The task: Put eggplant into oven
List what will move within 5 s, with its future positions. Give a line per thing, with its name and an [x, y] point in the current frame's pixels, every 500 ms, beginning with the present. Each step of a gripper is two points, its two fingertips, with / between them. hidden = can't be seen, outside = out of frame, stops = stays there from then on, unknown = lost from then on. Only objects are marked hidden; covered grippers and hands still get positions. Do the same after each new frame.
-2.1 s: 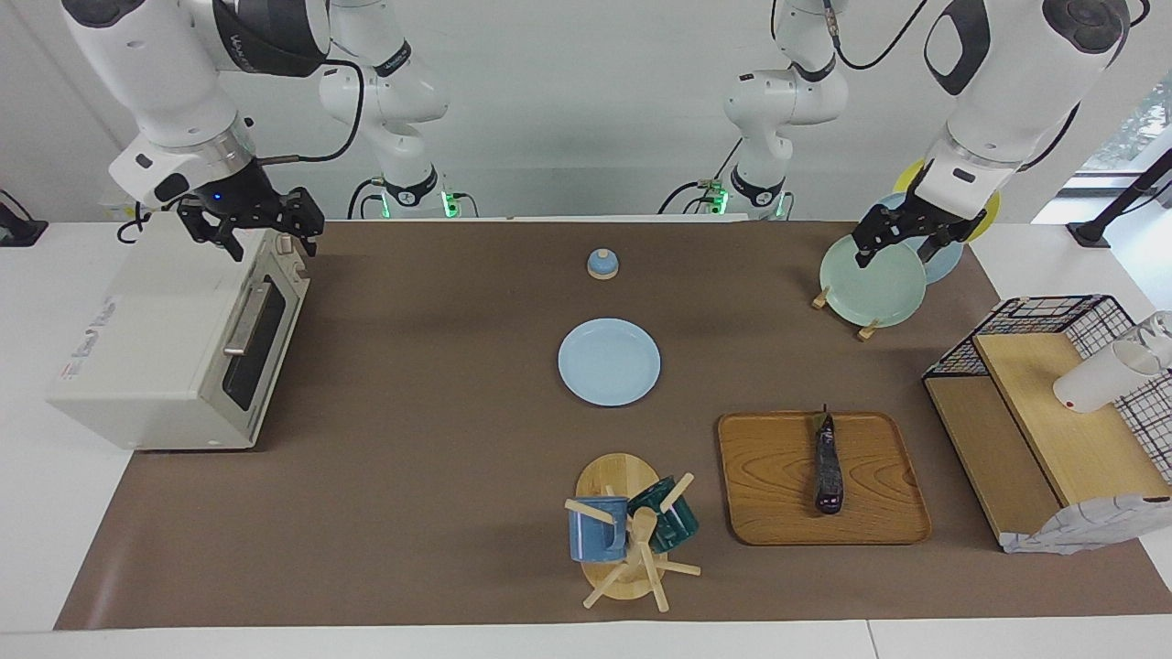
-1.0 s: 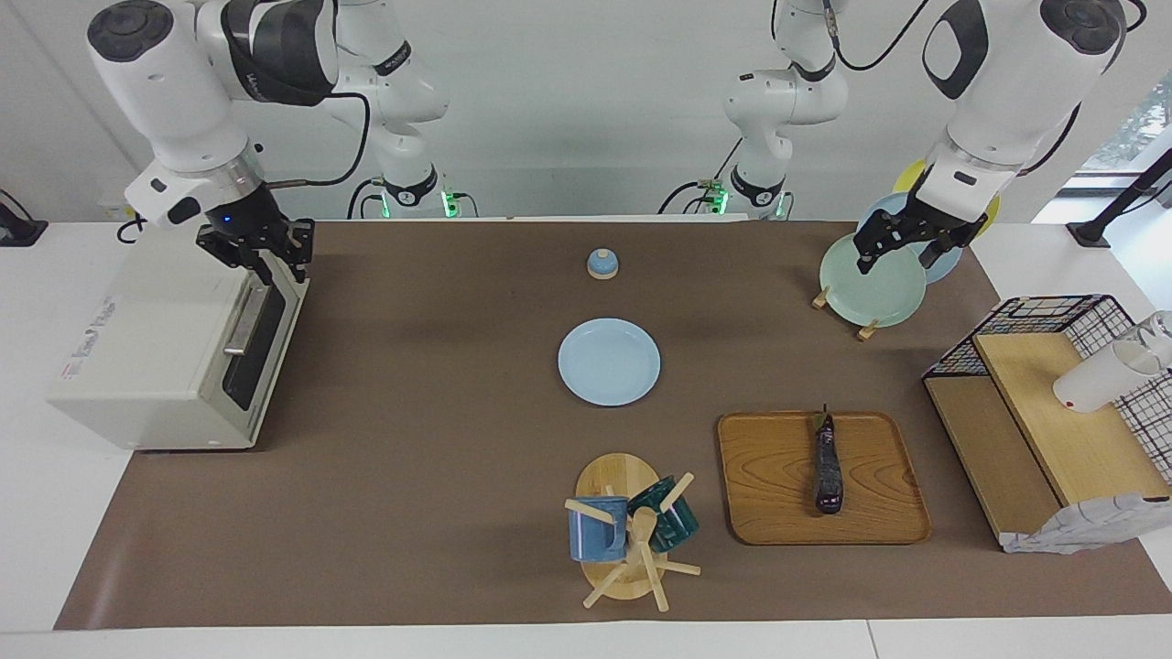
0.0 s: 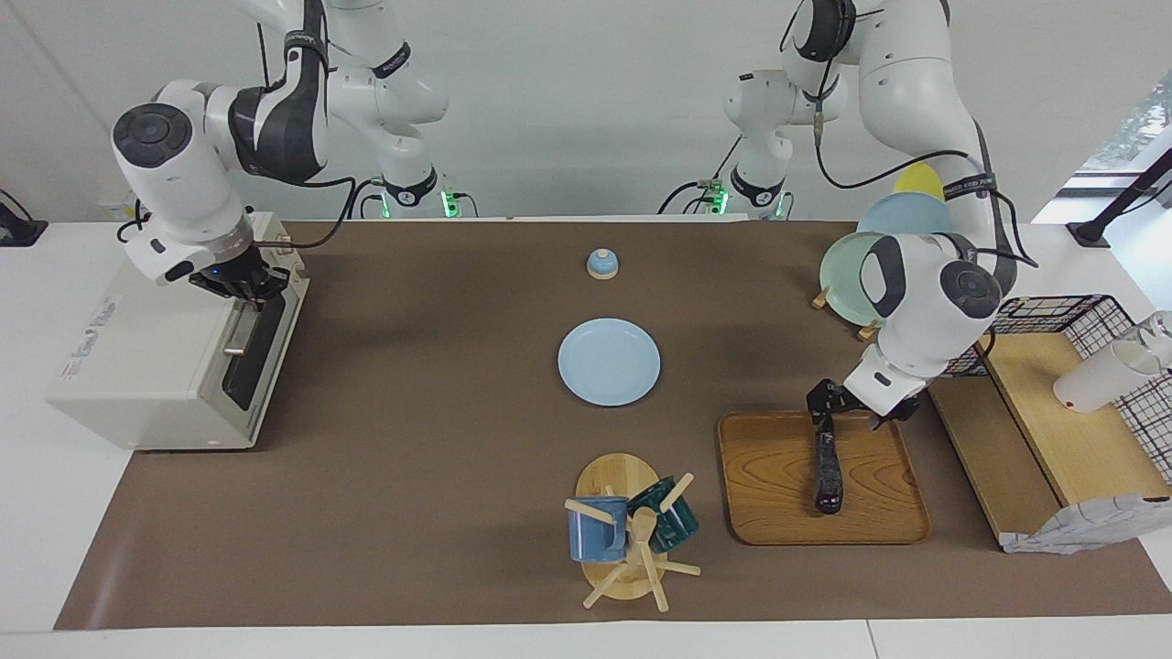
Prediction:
dark purple eggplant: [828, 467] [828, 467] [825, 467] [818, 462] [770, 420] [666, 351] [614, 345] [612, 357] stops
oven door with glass window: [255, 346] [258, 346] [269, 349] [295, 361] [309, 368] [319, 372] stops
robot's left gripper: [820, 423]/[872, 426] [801, 443]/[853, 449] [812, 449]/[830, 451] [812, 444]/[827, 446] [782, 369]/[798, 370] [634, 332]/[649, 333] [605, 337]/[618, 337] [610, 342]/[654, 338] [741, 361]/[792, 355] [834, 332]/[888, 328] [844, 289]/[900, 285]
robot's right gripper: [256, 306]/[257, 306] [258, 307]/[258, 307] [311, 322]/[311, 322] [355, 359]/[355, 359] [368, 372]/[368, 372] [394, 372]/[395, 372] [408, 369]/[409, 369] [409, 365]/[420, 363] [515, 349]/[529, 347] [644, 362]/[666, 359] [645, 369]/[663, 366]

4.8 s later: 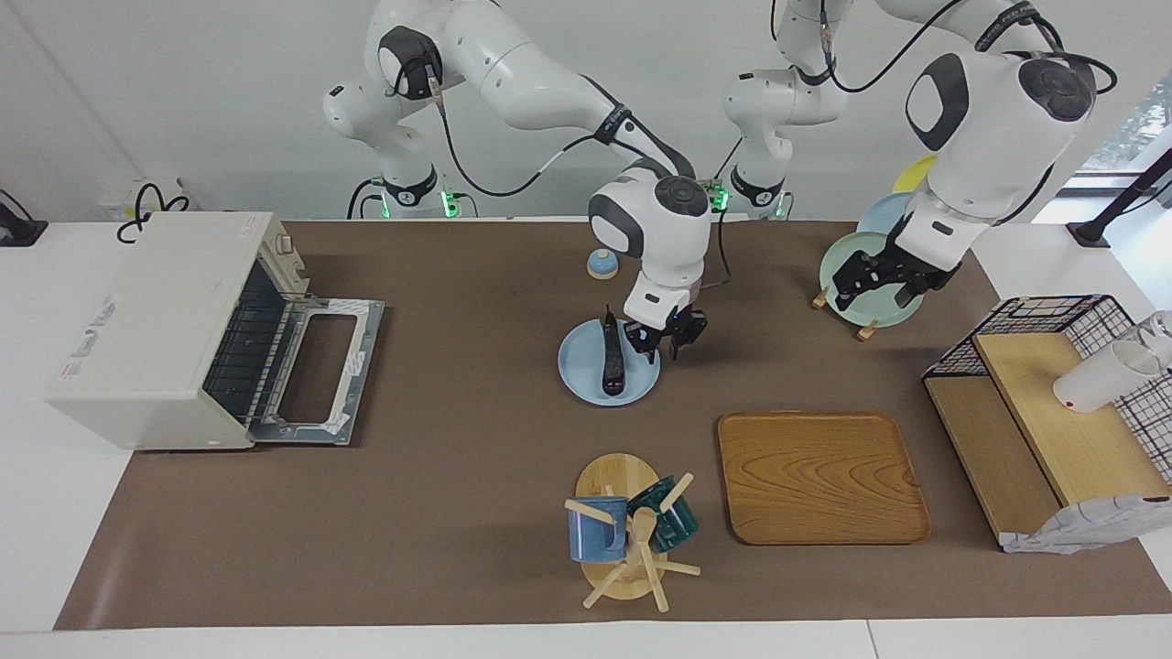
dark purple eggplant: [612, 357] [613, 357] [583, 366] [449, 360] [336, 351] [266, 349] [254, 351] [255, 350] [256, 350] [256, 350] [249, 343]
light blue plate: [608, 361] [611, 361] [581, 372] [446, 360] [334, 346] [268, 341] [259, 346] [258, 348] [258, 348] [258, 348] [244, 345]
robot's left gripper: [846, 300]/[902, 296] [837, 271]/[893, 267] [830, 252]/[890, 249] stops
robot's right gripper: [649, 366]/[669, 363] [654, 360]/[661, 359] [604, 364]/[605, 364] [466, 366]/[467, 366] [349, 336]/[351, 336] [313, 340]/[315, 339] [298, 337]/[318, 335] [384, 345]/[386, 345] [389, 372]/[389, 372] [377, 375]/[377, 375] [363, 368]/[364, 368]

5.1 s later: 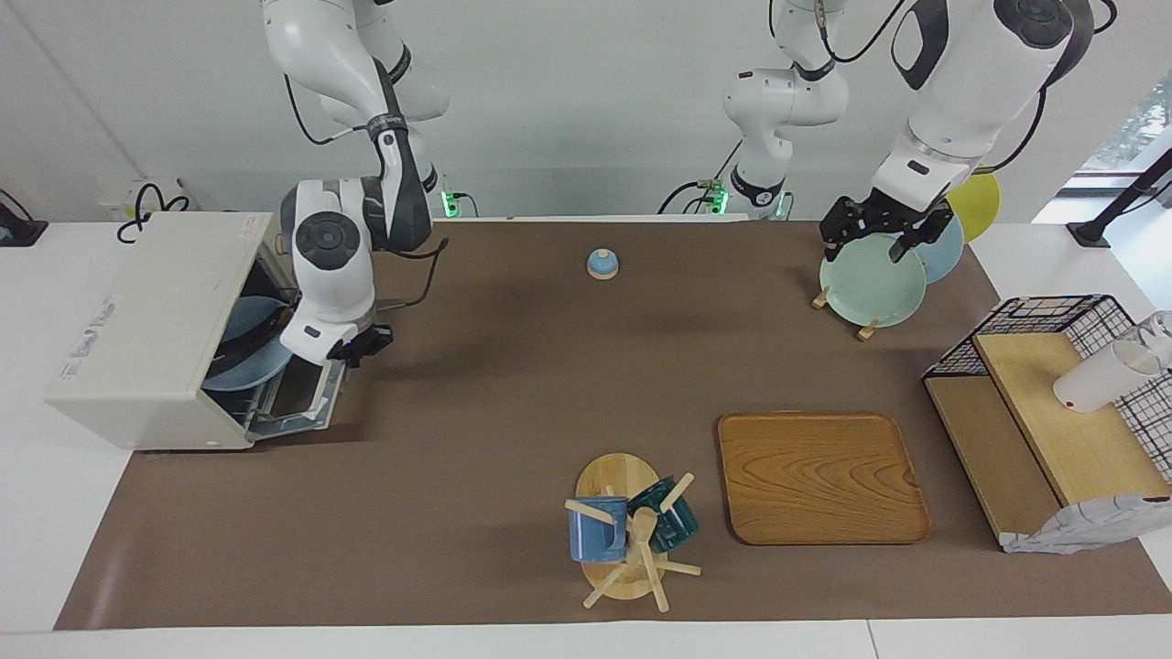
light blue plate: [242, 344] [225, 342] [212, 342] stops
oven door with glass window: [304, 366] [277, 353] [258, 346] stops
robot's right gripper: [354, 364]/[355, 364] [287, 342]/[288, 342] [252, 329]/[264, 327] [238, 308]/[272, 302] [227, 301]/[284, 293] [216, 276]/[285, 269] stops

